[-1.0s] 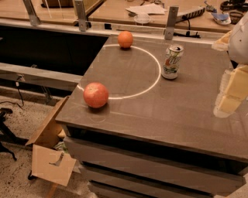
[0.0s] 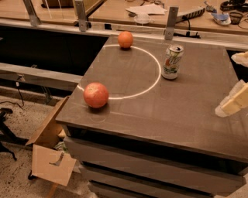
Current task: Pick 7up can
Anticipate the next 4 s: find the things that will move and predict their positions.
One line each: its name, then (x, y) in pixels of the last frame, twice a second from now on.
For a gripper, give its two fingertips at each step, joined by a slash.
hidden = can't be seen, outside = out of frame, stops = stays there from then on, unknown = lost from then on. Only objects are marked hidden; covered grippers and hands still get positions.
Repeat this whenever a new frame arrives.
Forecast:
7up can: (172, 62) (172, 62) (172, 62) (172, 62) (172, 62) (172, 62) (172, 62) (170, 57) (178, 46)
robot gripper: (219, 112)/(234, 58) (208, 97)/(237, 55) (200, 90)/(234, 51) (187, 86)/(224, 56) (174, 82)/(212, 57) (162, 78)/(197, 57) (152, 72)/(180, 55) (157, 59)/(174, 50) (166, 48)/(183, 39)

